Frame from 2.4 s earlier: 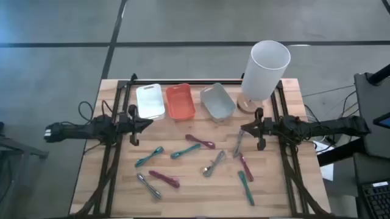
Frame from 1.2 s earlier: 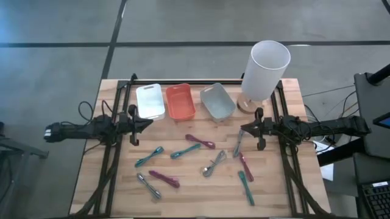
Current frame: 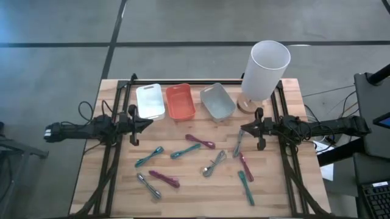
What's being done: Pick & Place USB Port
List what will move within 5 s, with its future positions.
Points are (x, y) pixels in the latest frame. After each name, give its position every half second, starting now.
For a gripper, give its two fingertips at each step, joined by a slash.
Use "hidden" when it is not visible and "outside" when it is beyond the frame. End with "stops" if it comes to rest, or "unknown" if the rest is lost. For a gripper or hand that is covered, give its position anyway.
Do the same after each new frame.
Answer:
robot's left gripper: (155, 123)/(155, 123) (155, 123)/(155, 123) (154, 123)/(154, 123) (154, 123)/(154, 123) (154, 120)/(154, 121) (153, 115)/(154, 121) (157, 116)/(157, 121) (156, 115)/(157, 121) (159, 116)/(160, 122) (163, 118)/(165, 123) (164, 118)/(165, 124)
robot's right gripper: (240, 128)/(240, 127) (240, 128)/(240, 127) (240, 128)/(240, 127) (240, 128)/(240, 127) (240, 128)/(240, 127) (243, 120)/(243, 119) (244, 115)/(244, 113) (230, 128)/(231, 124) (242, 138)/(246, 135) (239, 140)/(243, 138) (238, 140)/(242, 138)

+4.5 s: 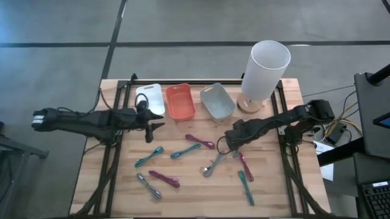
gray bundled cable: (238, 144) (238, 144) (239, 142) (236, 125) (231, 116) (225, 111) (219, 106) (217, 105) stops
robot's right gripper: (239, 140)/(243, 138) (238, 140)/(242, 138) (238, 139)/(239, 138) (222, 130)/(222, 130) (214, 99)/(214, 99) (215, 94)/(215, 94) (215, 99)/(215, 99) (211, 97)/(214, 95) (210, 111)/(212, 105) (217, 148)/(216, 142) (217, 162)/(215, 156)

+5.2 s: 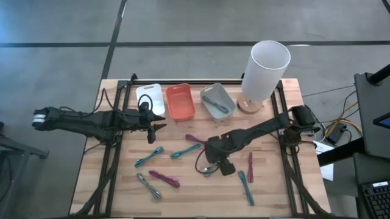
gray bundled cable: (214, 164) (214, 164) (213, 160) (217, 135) (221, 111) (221, 106) (219, 106) stops
robot's left gripper: (165, 118)/(166, 124) (165, 118)/(166, 124) (165, 119)/(166, 124) (165, 119)/(166, 124) (165, 119)/(166, 124) (165, 119)/(166, 124) (165, 119)/(166, 124) (165, 119)/(166, 124) (167, 133)/(166, 139) (166, 152)/(163, 158) (155, 166)/(153, 172)
robot's right gripper: (216, 166)/(213, 159) (216, 168)/(213, 163) (213, 164)/(213, 163) (212, 130)/(212, 129) (219, 100)/(220, 100) (215, 100)/(216, 99) (216, 103)/(216, 102) (216, 104)/(218, 102) (214, 102)/(218, 99) stops

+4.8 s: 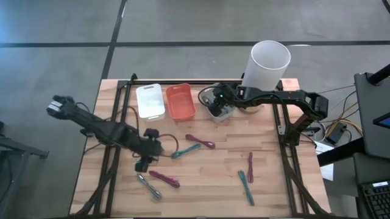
gray bundled cable: (149, 186) (149, 186) (149, 186) (151, 185) (154, 180) (164, 165) (176, 145) (184, 133) (186, 129) stops
robot's left gripper: (159, 155)/(158, 161) (149, 176)/(147, 182) (146, 181)/(144, 187) (147, 181)/(145, 186) (149, 183)/(149, 184) (165, 164)/(165, 165) (176, 138)/(176, 139) (187, 130)/(188, 131) (189, 126)/(189, 127) stops
robot's right gripper: (215, 100)/(218, 97) (215, 100)/(218, 97) (214, 100)/(218, 97) (215, 100)/(217, 97) (214, 101)/(217, 98) (209, 109)/(211, 105) (205, 121)/(205, 115) (196, 130)/(195, 122) (193, 130)/(192, 123) (193, 129)/(192, 123) (192, 126)/(192, 125)

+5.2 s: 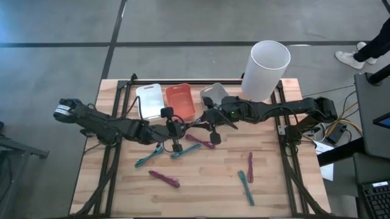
gray bundled cable: (186, 127) (190, 126) (214, 117) (218, 104) (216, 104) stops
robot's left gripper: (189, 123)/(190, 125) (189, 121)/(190, 127) (188, 120)/(191, 127) (188, 120)/(191, 127) (188, 120)/(191, 127) (188, 120)/(191, 127) (188, 120)/(191, 127) (187, 120)/(189, 127) (175, 117)/(177, 124) (164, 121)/(166, 128) (167, 125)/(169, 132)
robot's right gripper: (192, 126)/(192, 126) (194, 126)/(194, 126) (208, 105)/(208, 105) (216, 96)/(216, 96) (217, 102)/(217, 102) (216, 103)/(218, 101) (215, 103)/(218, 100) (209, 104)/(211, 100) (211, 127)/(212, 123) (212, 135)/(213, 130) (208, 143)/(208, 140)

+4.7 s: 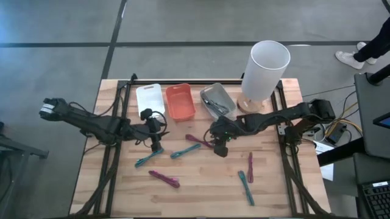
purple bundled cable: (200, 142) (200, 142) (195, 141) (190, 139) (184, 118) (182, 102) (179, 104) (181, 107) stops
robot's left gripper: (167, 125)/(169, 131) (168, 125)/(170, 132) (168, 125)/(171, 132) (168, 125)/(171, 132) (169, 125)/(172, 131) (170, 124)/(172, 131) (170, 124)/(172, 131) (170, 124)/(172, 131) (171, 128)/(173, 135) (169, 145)/(169, 152) (164, 165)/(162, 172)
robot's right gripper: (210, 142)/(210, 138) (208, 145)/(209, 142) (205, 148)/(206, 145) (201, 146)/(201, 146) (193, 122)/(193, 121) (189, 108)/(190, 107) (185, 111)/(186, 111) (183, 111)/(185, 109) (180, 116)/(182, 112) (188, 121)/(189, 115) (198, 120)/(200, 115)

